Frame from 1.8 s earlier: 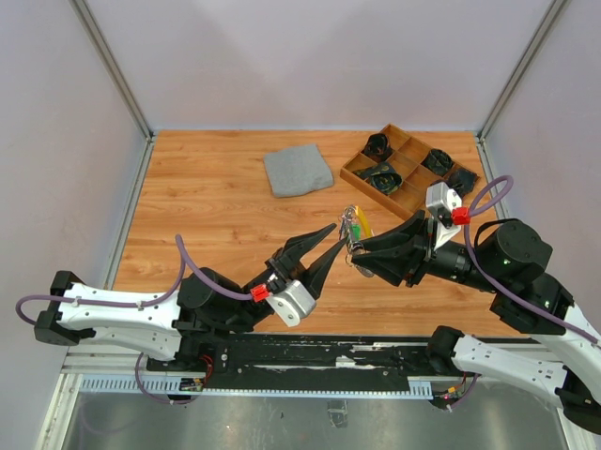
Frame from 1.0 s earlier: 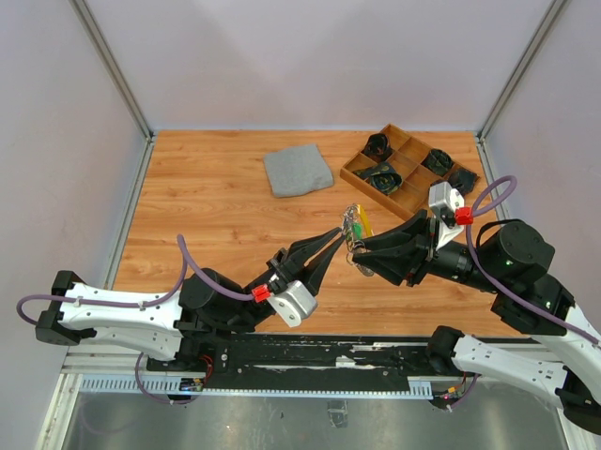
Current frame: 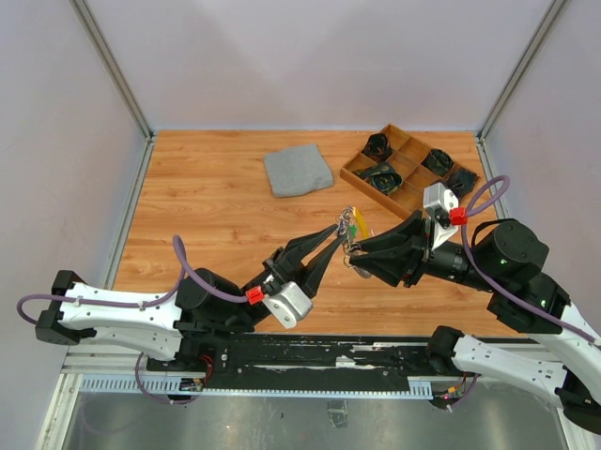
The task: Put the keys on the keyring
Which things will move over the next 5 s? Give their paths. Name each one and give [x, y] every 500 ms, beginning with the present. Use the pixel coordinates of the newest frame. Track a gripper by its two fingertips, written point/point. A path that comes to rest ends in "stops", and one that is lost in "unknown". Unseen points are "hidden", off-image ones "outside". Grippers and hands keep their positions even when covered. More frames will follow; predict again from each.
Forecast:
large keyring with yellow grip: [355, 240] [355, 240] [354, 241] [350, 245] [340, 245] [313, 254] [325, 274] [334, 286] stops
robot's left gripper: [339, 227]/[346, 236] [340, 227]/[344, 233] [340, 228]/[340, 229] [341, 231]/[341, 231] [337, 231]/[337, 231] [320, 235]/[320, 235] [336, 265]/[336, 265] [337, 272]/[337, 272] stops
robot's right gripper: [351, 255]/[353, 245] [351, 256]/[353, 245] [351, 256]/[353, 245] [351, 256]/[354, 246] [353, 265]/[357, 245] [356, 268]/[360, 241] [353, 264]/[353, 248] [345, 271]/[344, 258] [341, 272]/[339, 261] [339, 272]/[337, 264] [338, 270]/[338, 269]

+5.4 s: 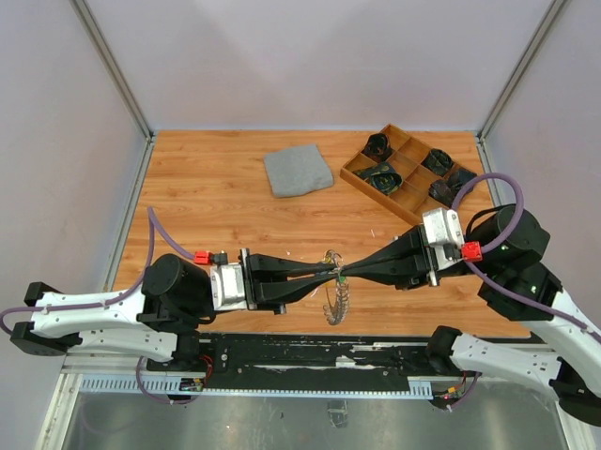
large keyring with yellow grip: [335, 288] [354, 325] [369, 346] [369, 346] [369, 346] [368, 347] [354, 329] [332, 306] [316, 292] stops
robot's left gripper: [336, 268]/[337, 275] [340, 262]/[343, 274] [317, 240]/[321, 245] [303, 239]/[309, 244] [299, 237]/[304, 243] [300, 237]/[307, 243] [300, 235]/[307, 241] [300, 234]/[307, 240] [291, 231]/[299, 236] [278, 225]/[287, 227] [276, 225]/[285, 227]
robot's right gripper: [343, 270]/[342, 269] [363, 256]/[363, 255] [367, 275]/[372, 268] [350, 323]/[360, 314] [339, 324]/[348, 312] [343, 331]/[347, 325] [338, 311]/[338, 310] [303, 264]/[306, 261] [339, 260]/[349, 254] [319, 319]/[319, 318] [309, 321]/[309, 321]

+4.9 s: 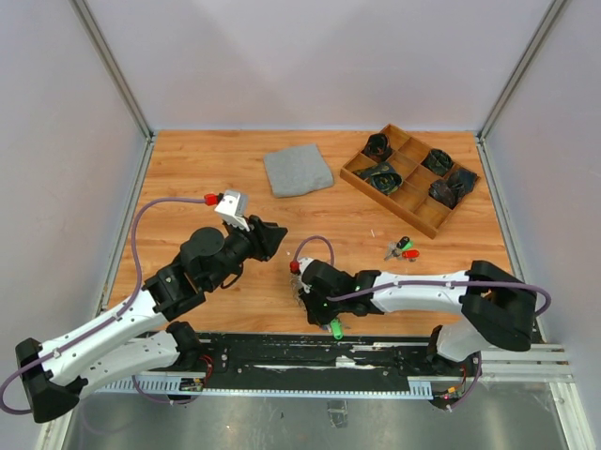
large keyring with yellow grip: [316, 292] [316, 291] [316, 290] [316, 290] [316, 290] [316, 290] [316, 290] [315, 290] [315, 289] [327, 293] [339, 297]
robot's left gripper: [276, 225]/[285, 227] [278, 226]/[287, 229] [282, 229]/[290, 231] [281, 231]/[290, 234] [267, 227]/[277, 230] [265, 232]/[276, 234] [265, 232]/[276, 235] [265, 231]/[276, 235] [265, 231]/[276, 235] [276, 236]/[287, 242] [292, 237]/[307, 253]
robot's right gripper: [309, 321]/[310, 320] [322, 321]/[323, 321] [341, 311]/[342, 310] [337, 300]/[343, 297] [319, 306]/[330, 302] [317, 309]/[326, 306] [318, 311]/[325, 308] [320, 310]/[323, 309] [322, 306]/[323, 306] [332, 290]/[333, 290] [343, 281]/[343, 281]

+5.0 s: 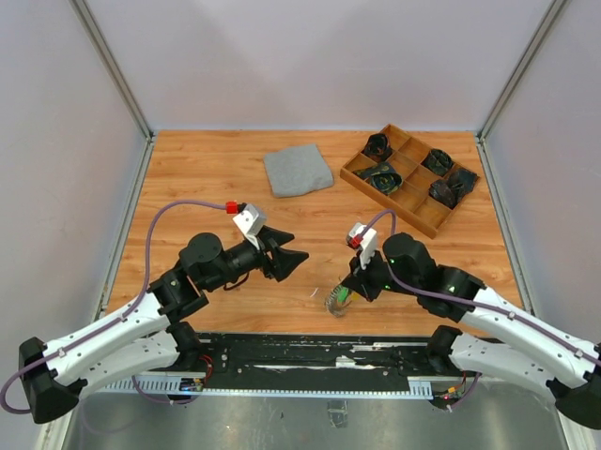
large keyring with yellow grip: [340, 297] [347, 277] [351, 276] [347, 275] [343, 274] [347, 274] [347, 273] [343, 258] [329, 251] stops
robot's left gripper: [294, 237]/[308, 253] [313, 227]/[318, 242] [328, 232]/[328, 247] [338, 242]/[337, 255] [344, 247]/[343, 259] [349, 253]/[348, 261] [350, 255]/[350, 255] [346, 238]/[346, 238] [328, 233]/[328, 233] stops
robot's right gripper: [343, 281]/[343, 281] [352, 264]/[352, 263] [357, 257]/[357, 257] [351, 258]/[351, 257] [351, 258]/[351, 257] [351, 258]/[351, 258] [352, 257]/[352, 256] [360, 237]/[370, 219] [386, 203]/[403, 198] [396, 246]/[407, 248] [395, 243]/[403, 244]

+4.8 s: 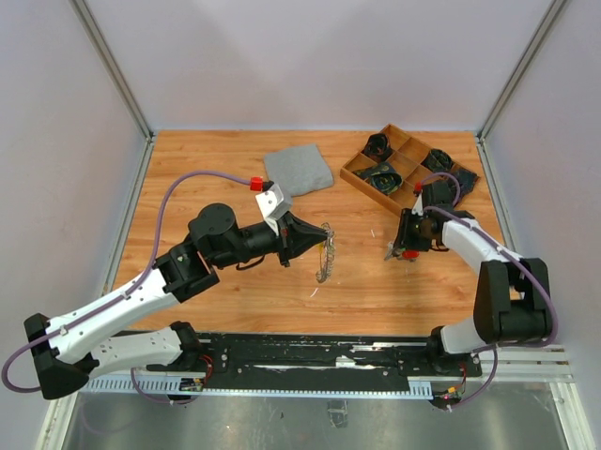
large keyring with yellow grip: [326, 253] [324, 251] [325, 251] [324, 251] [326, 251] [328, 251] [332, 249] [329, 239] [312, 217] [313, 214] [330, 240]
key with black tag: [398, 247] [397, 246] [396, 245] [395, 244] [392, 238] [389, 230] [384, 226] [380, 227] [383, 223] [355, 244] [355, 252]
robot's left gripper: [327, 235]/[327, 235] [323, 233]/[323, 233] [323, 233]/[323, 233] [323, 233]/[323, 233] [322, 233]/[322, 233] [323, 228]/[323, 228] [331, 233]/[331, 233] [329, 213]/[329, 213] [307, 193]/[307, 193] [310, 194]/[310, 194] [330, 231]/[330, 231]
robot's right gripper: [395, 245]/[405, 248] [394, 240]/[402, 241] [394, 240]/[401, 242] [396, 243]/[398, 243] [397, 234]/[397, 234] [394, 217]/[395, 217] [391, 213]/[391, 213] [388, 215]/[389, 215] [390, 212]/[390, 212] [362, 234]/[362, 233] [356, 244]/[356, 243]

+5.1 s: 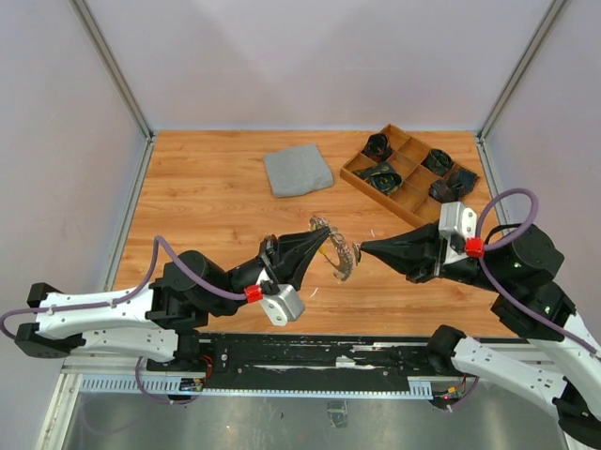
large keyring with yellow grip: [333, 247] [325, 242] [332, 244] [338, 247] [336, 244] [345, 247] [342, 246] [340, 245] [344, 247] stops
key with black tag: [357, 253] [353, 252] [351, 247] [354, 243] [356, 240] [357, 240] [360, 241] [375, 238] [363, 241] stops
robot's left gripper: [330, 231]/[330, 231] [335, 229]/[335, 229] [339, 231]/[339, 231] [343, 234]/[343, 234] [342, 231]/[342, 231] [348, 231]/[348, 231] [346, 228]/[346, 228] [346, 227]/[346, 227] [350, 230]/[350, 230] stops
robot's right gripper: [360, 244]/[360, 243] [356, 242]/[356, 241] [354, 237]/[355, 236] [355, 231]/[355, 230] [357, 228]/[358, 227] [358, 228]/[358, 227] [360, 227]/[360, 226] [378, 227]/[379, 227] [364, 231]/[364, 230] stops

